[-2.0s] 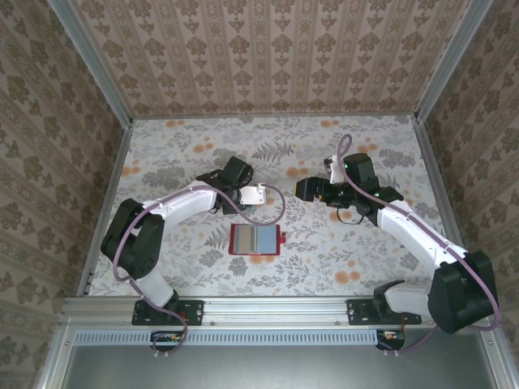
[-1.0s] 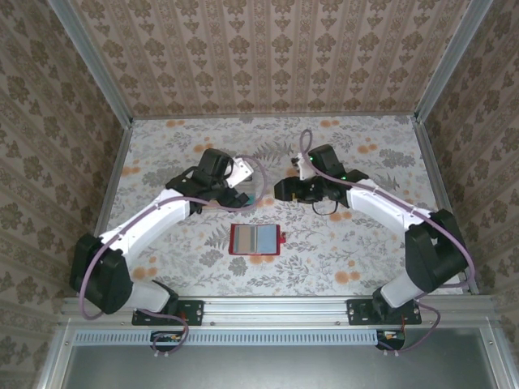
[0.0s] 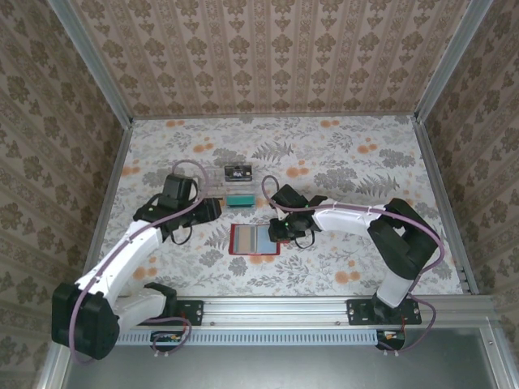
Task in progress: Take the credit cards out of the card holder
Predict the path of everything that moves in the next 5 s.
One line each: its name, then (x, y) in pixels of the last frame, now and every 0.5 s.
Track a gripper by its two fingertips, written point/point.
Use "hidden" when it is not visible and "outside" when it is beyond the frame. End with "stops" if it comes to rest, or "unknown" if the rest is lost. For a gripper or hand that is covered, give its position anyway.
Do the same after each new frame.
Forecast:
robot's left gripper: (202, 212)/(217, 208) (235, 235)/(240, 234) (237, 240)/(242, 238) (238, 239)/(242, 238) (238, 240)/(244, 238) (237, 240)/(245, 238) (241, 240)/(250, 237) (248, 236)/(257, 233) (257, 237)/(265, 235) (260, 238)/(268, 236) (246, 228)/(247, 228)
robot's right gripper: (272, 238)/(276, 237) (274, 239)/(277, 238) (274, 239)/(277, 238) (269, 235)/(273, 234) (267, 234)/(273, 234) (276, 236)/(283, 236) (276, 238)/(283, 237) (276, 238)/(283, 237) (276, 236)/(283, 236) (277, 227)/(284, 226) (271, 226)/(278, 226)

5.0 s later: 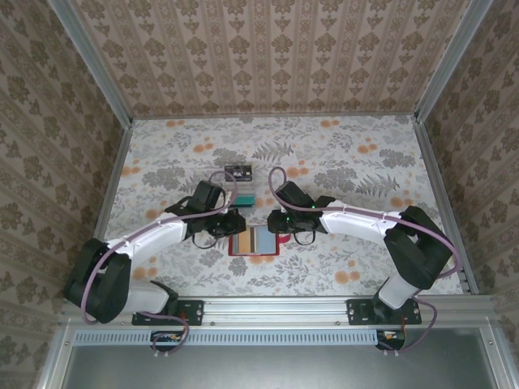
robot's left gripper: (245, 229)/(246, 228) (236, 241)/(236, 241) (238, 241)/(238, 241) (237, 244)/(237, 244) (236, 244)/(237, 244) (236, 244)/(236, 244) (235, 244)/(237, 243) (243, 242)/(244, 242) (241, 242)/(241, 242) (235, 244)/(236, 244) (235, 242)/(236, 241)
robot's right gripper: (271, 226)/(278, 226) (257, 233)/(262, 233) (256, 239)/(260, 239) (255, 240)/(259, 241) (256, 241)/(256, 241) (261, 240)/(262, 240) stops

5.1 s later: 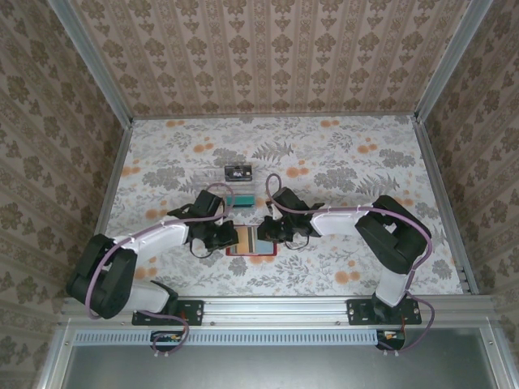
gold card with black stripe: (245, 240) (246, 240) (247, 239) (250, 238) (249, 238) (267, 231) (267, 218) (260, 205) (256, 199) (252, 199) (249, 199)
robot's left gripper: (236, 243)/(236, 242) (237, 244)/(237, 244) (236, 244)/(236, 244) (236, 244)/(236, 244) (236, 244)/(236, 244) (234, 244)/(237, 243) (238, 215)/(247, 208) (248, 203)/(251, 198) (240, 201)/(243, 196) stops
robot's right gripper: (258, 237)/(260, 238) (254, 239)/(257, 240) (256, 239)/(256, 239) (256, 237)/(260, 239) (257, 237)/(257, 237) (274, 228)/(275, 228) (275, 215)/(276, 215) (264, 202)/(264, 202) (265, 197)/(265, 197) (259, 197)/(259, 197) (257, 197)/(257, 197)

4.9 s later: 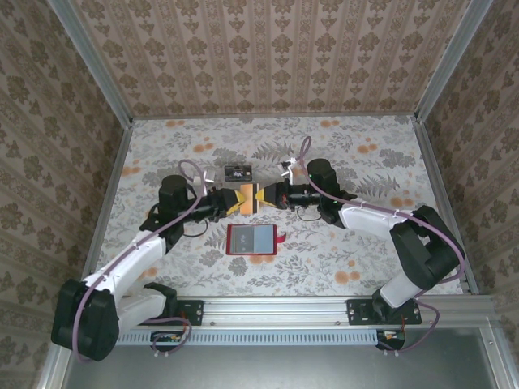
gold card with black stripe: (250, 199) (248, 199) (246, 199) (240, 198) (217, 192) (213, 198) hidden hidden hidden (211, 202) (211, 201)
robot's left gripper: (242, 200)/(243, 198) (236, 204)/(238, 200) (238, 200)/(239, 198) (235, 197)/(235, 197) (208, 193)/(208, 193) (204, 200)/(204, 200) (210, 204)/(210, 204) (211, 204)/(211, 204) (209, 198)/(209, 205) (207, 192)/(208, 200) (205, 188)/(207, 199)
robot's right gripper: (257, 197)/(257, 197) (256, 195)/(256, 195) (253, 197)/(253, 197) (254, 196)/(263, 204) (276, 191)/(292, 194) (285, 192)/(303, 194) stops

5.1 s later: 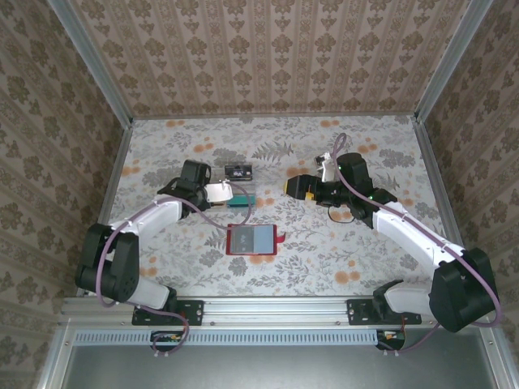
robot's left gripper: (205, 186)/(207, 198) (204, 182)/(209, 199) (179, 167)/(206, 185) (180, 192)/(200, 190) (219, 230)/(228, 227) (232, 239)/(240, 236) (234, 242)/(241, 239) (240, 239)/(250, 235) (254, 235)/(263, 232) (235, 228)/(240, 226) (232, 241)/(234, 240)
robot's right gripper: (285, 187)/(302, 193) (286, 189)/(303, 194) (267, 205)/(287, 206) (259, 228)/(273, 227) (271, 237)/(277, 237) (273, 238)/(276, 238) (273, 238)/(276, 238) (273, 238)/(276, 238) (275, 235)/(281, 235) (269, 229)/(275, 229) (254, 233)/(259, 234)

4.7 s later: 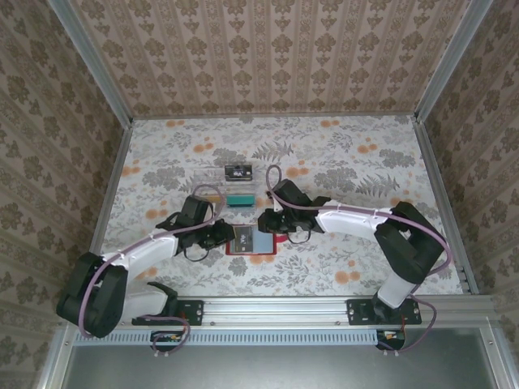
black VIP card: (243, 239) (243, 239) (247, 239) (247, 239) (249, 238) (252, 238) (255, 237) (265, 233) (264, 222) (258, 207) (254, 200)
robot's left gripper: (231, 237)/(234, 236) (232, 242)/(234, 241) (236, 242)/(236, 242) (235, 242)/(235, 242) (235, 242)/(235, 242) (233, 242)/(233, 242) (233, 242)/(233, 242) (232, 241)/(232, 240) (225, 226)/(234, 220) (240, 204)/(244, 199) (246, 202)/(248, 199)
robot's right gripper: (260, 227)/(265, 227) (252, 235)/(256, 236) (252, 237)/(255, 238) (252, 237)/(257, 238) (256, 238)/(256, 238) (260, 237)/(263, 238) (257, 237)/(258, 237) (271, 232)/(271, 232) (270, 220)/(270, 220) (263, 203)/(264, 203) (260, 197)/(260, 198)

